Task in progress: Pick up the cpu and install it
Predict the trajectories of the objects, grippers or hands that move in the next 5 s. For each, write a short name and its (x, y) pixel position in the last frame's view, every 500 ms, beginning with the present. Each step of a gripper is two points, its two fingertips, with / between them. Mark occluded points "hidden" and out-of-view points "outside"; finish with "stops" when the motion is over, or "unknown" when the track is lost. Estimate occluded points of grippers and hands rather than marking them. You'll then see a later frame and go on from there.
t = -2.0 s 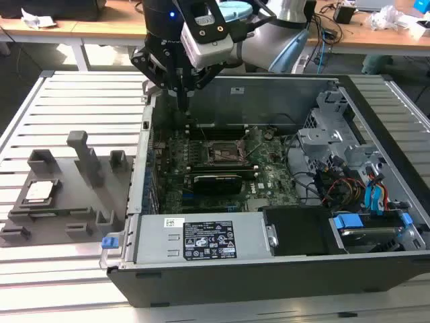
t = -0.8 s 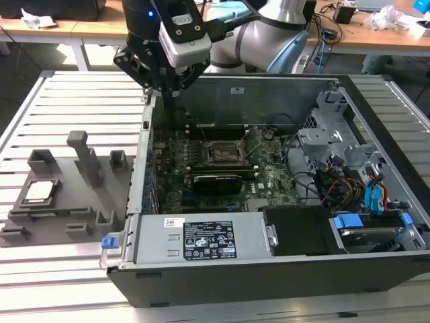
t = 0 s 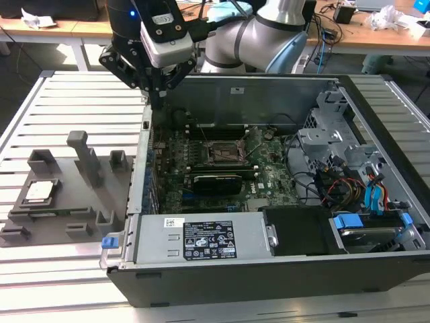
gripper: (158, 109)/(158, 109) (144, 109)/(144, 109) (129, 109)/(129, 109) (113, 109)/(113, 109) (98, 109)/(98, 109) (88, 109)/(87, 109) (82, 109)/(81, 109) (77, 109)/(77, 109) (74, 109)/(73, 109) (68, 109)/(68, 109) (64, 110)/(63, 110)

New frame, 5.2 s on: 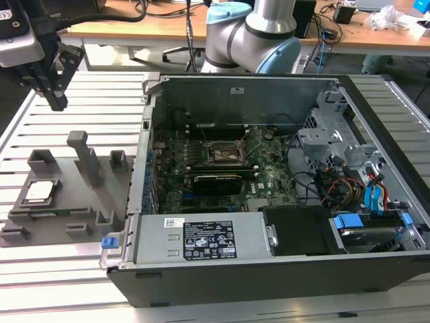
gripper: (62, 110)/(61, 110) (57, 110)/(57, 110) (52, 110)/(52, 110) (45, 110)/(45, 110) (37, 110)/(37, 110) (31, 110)/(30, 110) (21, 110)/(21, 110) (10, 110)/(10, 110) (0, 111)/outside outside outside

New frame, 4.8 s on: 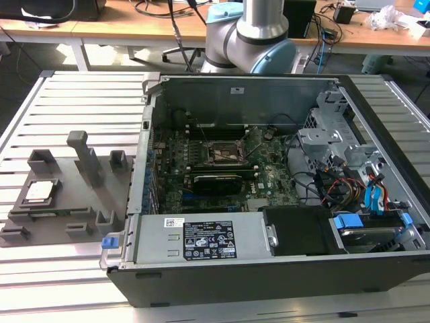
gripper: outside outside outside outside outside (6, 109)/outside (4, 114)/outside (5, 114)/outside (5, 114)/outside (6, 116)/outside (7, 118)/outside

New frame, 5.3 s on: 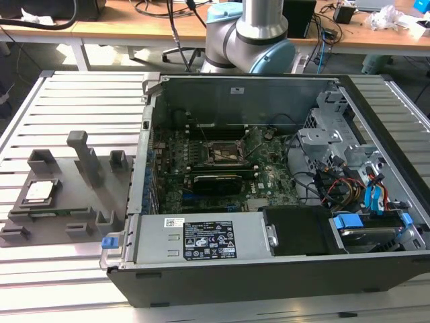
gripper: (7, 118)/outside (8, 119)/outside (9, 120)/outside (10, 121)/outside (10, 121)/outside (10, 122)/outside (11, 123)/outside (12, 124)/outside (12, 125)/outside stops

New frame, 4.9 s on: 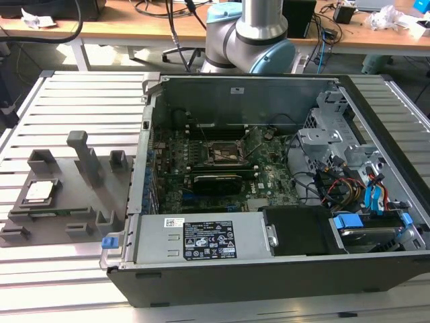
gripper: (14, 127)/outside (15, 128)/outside (16, 130)/outside (17, 131)/outside (18, 133)/outside (19, 134)/outside (20, 135)/outside (20, 136)/outside (21, 137)/outside stops

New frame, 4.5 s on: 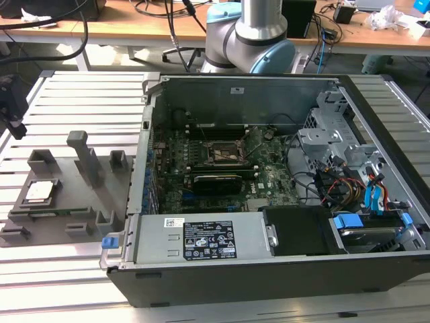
gripper: (22, 138)/outside (22, 139)/outside (24, 141)/outside (24, 142)/outside (25, 143)/outside (26, 144)/outside (27, 145)/outside (27, 147)/outside (28, 148)/outside stops

